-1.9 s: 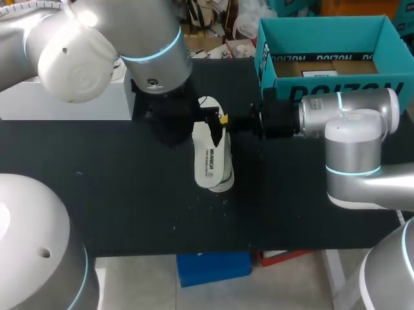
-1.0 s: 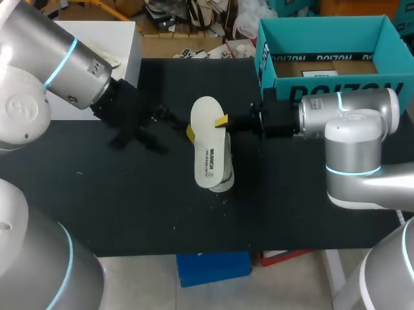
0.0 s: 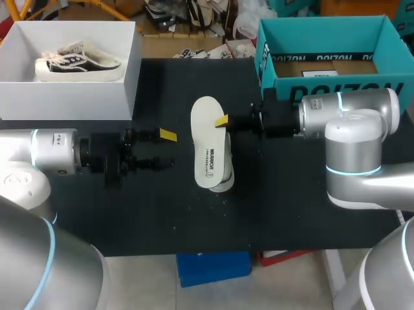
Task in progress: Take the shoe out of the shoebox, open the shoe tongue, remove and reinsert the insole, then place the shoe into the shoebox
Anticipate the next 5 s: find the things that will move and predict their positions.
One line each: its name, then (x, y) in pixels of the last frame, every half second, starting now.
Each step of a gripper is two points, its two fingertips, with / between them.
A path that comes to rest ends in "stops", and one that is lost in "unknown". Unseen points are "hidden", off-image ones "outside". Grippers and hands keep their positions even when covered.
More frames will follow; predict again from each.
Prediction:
white insole: (209, 142) (209, 142) (209, 142) (209, 143) (205, 154) (196, 173) (191, 188) (190, 195) (190, 195) (195, 189) (200, 183)
robot's left gripper: (176, 140)/(175, 161) (192, 138)/(195, 152) (206, 134)/(206, 143) (210, 136)/(210, 137) (208, 146)/(207, 148) (196, 168)/(195, 170) (194, 181)/(193, 183) (193, 189)/(192, 190) (194, 190)/(192, 191) (197, 186)/(196, 187) (201, 178)/(199, 179)
robot's right gripper: (214, 125)/(215, 126) (214, 125)/(215, 126) (214, 125)/(215, 126) (214, 125)/(215, 126) (230, 124)/(239, 137) (248, 129)/(266, 148) (255, 132)/(275, 151) (262, 136)/(282, 156) stops

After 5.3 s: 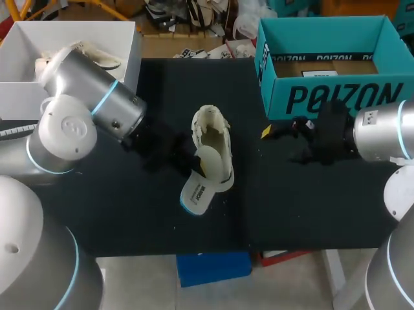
white insole: (202, 180) (209, 175) (214, 169) (216, 166) (216, 165) (216, 165) (216, 158) (215, 155) (216, 153) (216, 154) (217, 148)
robot's left gripper: (206, 176)/(205, 178) (212, 170)/(210, 172) (218, 165)/(217, 167) (217, 160)/(216, 161) (222, 153)/(214, 163) (219, 162)/(210, 171) (216, 164)/(214, 165) (214, 162)/(213, 163) (221, 156)/(215, 162) (224, 163)/(216, 172) (220, 165)/(219, 166)

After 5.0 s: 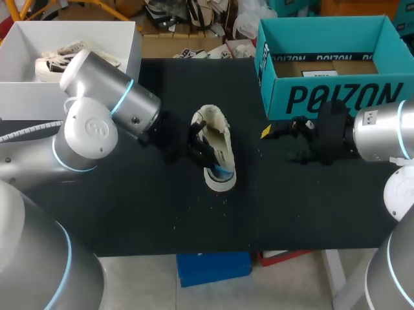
robot's left gripper: (220, 165)/(219, 166) (218, 161)/(216, 162) (227, 156)/(216, 168) (213, 161)/(209, 164) (214, 169)/(214, 169) (223, 171)/(223, 171) (212, 143)/(212, 143) (179, 113)/(179, 113) (195, 112)/(195, 112) (208, 130)/(208, 130) (194, 110)/(194, 110)

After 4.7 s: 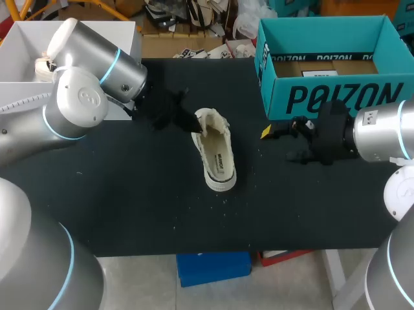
robot's left gripper: (203, 131)/(203, 131) (194, 105)/(194, 105) (215, 109)/(215, 109) (219, 127)/(219, 127) (207, 121)/(207, 121) (193, 118)/(190, 120) (196, 114)/(181, 123) (199, 110)/(173, 128) (186, 113)/(161, 137) (171, 111)/(154, 139) (150, 109)/(143, 135)

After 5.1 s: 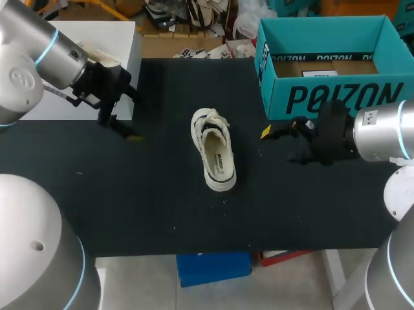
white insole: (215, 152) (215, 152) (215, 152) (215, 152) (215, 152) (215, 152) (215, 152) (215, 152) (215, 152) (222, 143) (231, 132)
black and white canvas sneaker: (215, 149) (215, 149) (215, 149) (215, 149) (215, 149) (215, 149) (215, 149) (215, 149) (215, 149) (222, 140) (230, 129)
robot's right gripper: (263, 136)/(283, 156) (255, 130)/(277, 147) (227, 82)/(259, 90) (221, 71)/(258, 65) (207, 78)/(242, 68) (213, 97)/(246, 86) (226, 122)/(256, 113) (221, 125)/(251, 116) (221, 137)/(249, 129) (229, 142)/(237, 140) (235, 119)/(235, 118)

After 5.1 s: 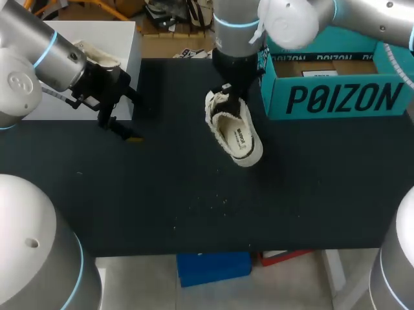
white insole: (232, 130) (265, 89) (271, 72) (284, 62) (306, 50) (315, 45) (331, 42) (336, 48) (331, 59) (331, 67) (332, 71)
black and white canvas sneaker: (232, 127) (263, 86) (268, 69) (281, 59) (303, 47) (312, 43) (328, 41) (334, 46) (330, 56) (330, 63) (332, 67)
robot's right gripper: (238, 110)/(238, 110) (274, 63)/(275, 62) (274, 53)/(274, 53) (285, 41)/(285, 40) (305, 33)/(305, 32) (313, 30)/(313, 30) (329, 21)/(329, 21) (334, 32)/(334, 31) (329, 43)/(329, 43) (329, 53)/(328, 52) (330, 59)/(330, 59)

